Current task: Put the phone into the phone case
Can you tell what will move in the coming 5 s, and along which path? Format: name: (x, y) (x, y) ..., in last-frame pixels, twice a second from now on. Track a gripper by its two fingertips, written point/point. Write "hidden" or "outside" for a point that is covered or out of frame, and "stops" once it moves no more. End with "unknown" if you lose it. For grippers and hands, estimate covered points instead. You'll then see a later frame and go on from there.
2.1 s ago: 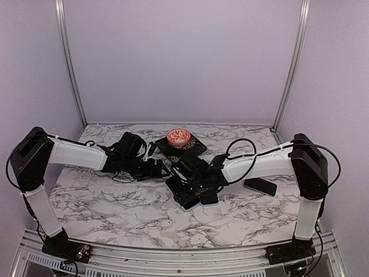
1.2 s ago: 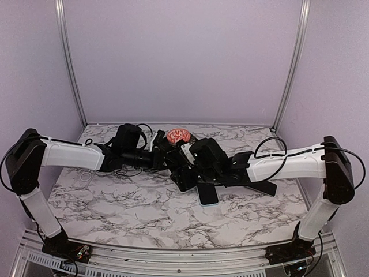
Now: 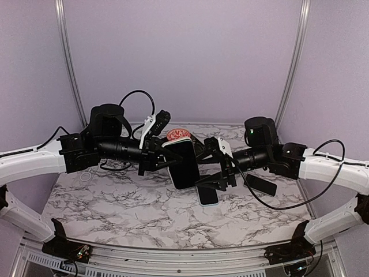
black phone (white case's phone): (182, 164) (184, 166) (188, 151) (190, 150) (190, 155) (191, 160) (192, 157) (194, 155) (194, 157) (190, 154) (188, 148)
white phone case: (182, 163) (184, 165) (188, 150) (190, 149) (190, 154) (191, 159) (192, 156) (194, 154) (194, 156) (190, 153) (188, 147)
robot's left gripper: (182, 158)/(182, 159) (185, 161)/(186, 163) (184, 146)/(188, 161) (187, 156)/(188, 158) (186, 161)/(187, 164) (180, 147)/(185, 166) (180, 143)/(186, 166) (192, 166)/(193, 167) (191, 171)/(191, 173) (190, 170)/(191, 172) (188, 163)/(188, 165)
robot's right gripper: (196, 183)/(194, 163) (194, 179)/(194, 177) (196, 165)/(196, 163) (198, 170)/(195, 147) (190, 150)/(190, 148) (192, 155)/(191, 152) (192, 153)/(192, 150) (196, 147)/(195, 145) (198, 150)/(196, 139) (200, 155)/(196, 134) (193, 154)/(193, 152)

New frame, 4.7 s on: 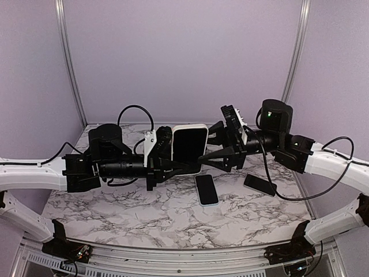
black phone (white case's phone): (189, 151) (194, 149) (219, 158) (227, 164) stops
white phone case: (189, 149) (194, 149) (219, 158) (227, 164) stops
clear phone case with ring: hidden hidden (85, 177) (85, 177) (85, 177) (85, 177) (86, 178) (102, 184) (130, 189) (136, 190) (136, 190)
robot's left gripper: (188, 164)/(188, 166) (179, 144)/(190, 164) (139, 143)/(162, 147) (134, 148)/(156, 151) (107, 154)/(128, 151) (92, 167)/(108, 162) (92, 176)/(98, 174) (104, 179)/(104, 179) (144, 185)/(146, 184) (130, 171)/(147, 167) (114, 186)/(136, 186)
robot's right gripper: (198, 159)/(195, 140) (195, 145)/(195, 143) (231, 156)/(232, 156) (229, 163)/(231, 164) (238, 158)/(243, 157) (236, 147)/(242, 146) (234, 147)/(240, 146) (232, 145)/(238, 144) (220, 158)/(231, 153) (231, 170)/(246, 158) (255, 189)/(265, 173)

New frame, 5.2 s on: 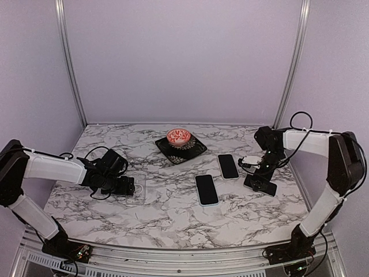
black phone with dark edges: (260, 185) (260, 185) (259, 186) (255, 183) (251, 170) (235, 155) (200, 152) (180, 155) (191, 152) (195, 152) (200, 152)
clear phone case with ring: (136, 190) (136, 190) (136, 190) (136, 190) (137, 190) (144, 189) (155, 188) (155, 188) (159, 189) (168, 194) (173, 198)
robot's left gripper: (115, 189)/(134, 189) (116, 187)/(134, 189) (116, 189)/(132, 190) (114, 188)/(130, 189) (113, 192)/(122, 193) (129, 193)/(135, 194) (140, 192)/(146, 194) (128, 168)/(144, 170) (140, 179)/(149, 181) (151, 200)/(159, 203) (161, 181)/(171, 190)
robot's right gripper: (255, 190)/(263, 174) (256, 192)/(262, 178) (251, 191)/(255, 180) (248, 191)/(252, 179) (244, 175)/(251, 162) (232, 156)/(241, 143) (188, 153)/(201, 140) (168, 155)/(182, 143) (184, 151)/(198, 140) (186, 154)/(199, 142) (192, 152)/(205, 141)

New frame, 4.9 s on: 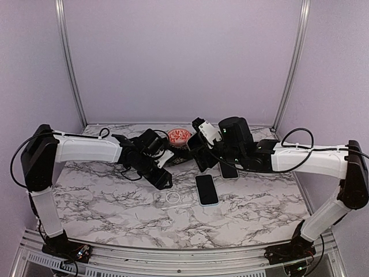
black phone with dark edges: (200, 152) (200, 152) (199, 152) (197, 152) (197, 152) (190, 157) (176, 172) (174, 184) (175, 188) (177, 195) (177, 195)
clear phone case with ring: (173, 198) (174, 198) (167, 194) (159, 191) (162, 190) (170, 190) (171, 190) (171, 191) (172, 192) (177, 196) (177, 196)
robot's left gripper: (161, 179)/(171, 187) (163, 192)/(164, 193) (148, 191)/(148, 191) (140, 183)/(148, 185) (138, 194)/(141, 196) (162, 198)/(166, 200) (130, 176)/(137, 177) stops
robot's right gripper: (191, 152)/(205, 141) (192, 153)/(206, 142) (192, 151)/(206, 140) (189, 151)/(203, 141) (189, 152)/(203, 142) (189, 151)/(204, 142) (164, 174)/(178, 165) (164, 182)/(178, 173) (164, 185)/(177, 176) (166, 195)/(179, 185) (164, 196)/(181, 183)

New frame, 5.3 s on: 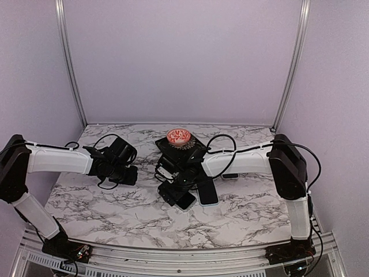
black phone with dark edges: (177, 196) (177, 196) (177, 196) (180, 193) (181, 188) (181, 184) (183, 180) (187, 188) (190, 191) (190, 192) (189, 177)
clear phone case with ring: (177, 196) (177, 196) (177, 197) (180, 194) (181, 189) (181, 184) (183, 181) (187, 188) (190, 191) (190, 192) (189, 177)
robot's left gripper: (130, 178)/(136, 179) (130, 179)/(137, 180) (132, 180)/(138, 181) (144, 171)/(157, 171) (161, 178)/(172, 173) (169, 174)/(174, 171) (176, 171)/(178, 170) (182, 177)/(184, 180) (187, 181)/(188, 184) (187, 182)/(188, 185) (167, 180)/(174, 197)
robot's right gripper: (166, 200)/(183, 185) (171, 205)/(185, 191) (173, 203)/(184, 191) (177, 203)/(188, 191) (175, 194)/(188, 185) (174, 189)/(188, 180) (176, 187)/(190, 178) (198, 172)/(206, 157) (199, 182)/(199, 169) (193, 185)/(193, 183) (194, 177)/(194, 175)

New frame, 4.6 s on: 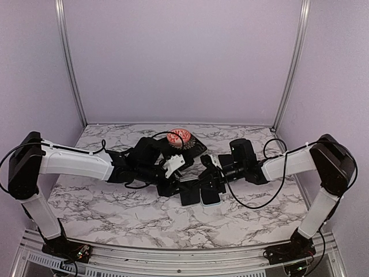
black phone with dark edges: (190, 192) (189, 172) (184, 155) (184, 156) (184, 161) (184, 171) (184, 170) (185, 164) (186, 157) (185, 153) (191, 151)
clear phone case with ring: (190, 192) (189, 171) (184, 155) (184, 155) (184, 161) (184, 170) (184, 169) (185, 164) (186, 157) (185, 152) (191, 151)
robot's left gripper: (183, 180)/(187, 190) (168, 172)/(176, 191) (176, 171)/(176, 172) (179, 159)/(182, 168) (181, 169)/(181, 171) (177, 177)/(177, 179) (177, 178)/(178, 179) (182, 172)/(183, 174) (185, 167)/(185, 168) (182, 156)/(186, 167) (124, 143)/(147, 144)
robot's right gripper: (193, 185)/(193, 183) (195, 166)/(194, 164) (193, 149)/(193, 146) (192, 150)/(192, 147) (195, 157)/(192, 134) (186, 182)/(180, 159) (182, 170)/(181, 167) (195, 162)/(194, 144) (192, 157)/(190, 145) (189, 152)/(188, 150) (192, 156)/(192, 156)

